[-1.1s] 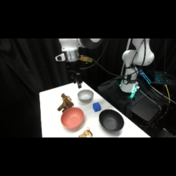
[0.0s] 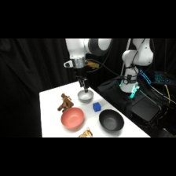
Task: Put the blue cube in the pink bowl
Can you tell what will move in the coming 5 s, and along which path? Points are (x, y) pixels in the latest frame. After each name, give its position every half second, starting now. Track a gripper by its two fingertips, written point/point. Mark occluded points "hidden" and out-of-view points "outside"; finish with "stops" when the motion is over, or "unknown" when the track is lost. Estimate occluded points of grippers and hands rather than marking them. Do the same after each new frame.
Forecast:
blue cube: (97, 107) (97, 107) (97, 107) (97, 107) (97, 107) (97, 107) (97, 107) (97, 106) (97, 106) (97, 101) (98, 94)
gripper: (82, 87)/(87, 92) (87, 89)/(92, 94) (92, 93)/(98, 98) (94, 95)/(99, 101) (94, 99)/(99, 105) (95, 102)/(100, 108) (96, 104)/(100, 110) (96, 106)/(98, 110) (96, 105)/(98, 108) (96, 99)/(98, 102) (97, 93)/(100, 96)

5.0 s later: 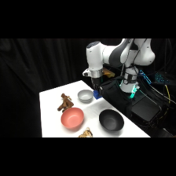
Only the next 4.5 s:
blue cube: (98, 94) (95, 91) (91, 89) (84, 90) (75, 93) (71, 98) (71, 104) (71, 111) (71, 117) (72, 120)
gripper: (97, 93)/(100, 96) (95, 90)/(98, 93) (91, 87)/(94, 90) (84, 88)/(86, 91) (75, 91)/(77, 94) (71, 95)/(73, 99) (70, 104)/(72, 108) (72, 112)/(74, 116) (71, 114)/(74, 118) (68, 111)/(73, 118)

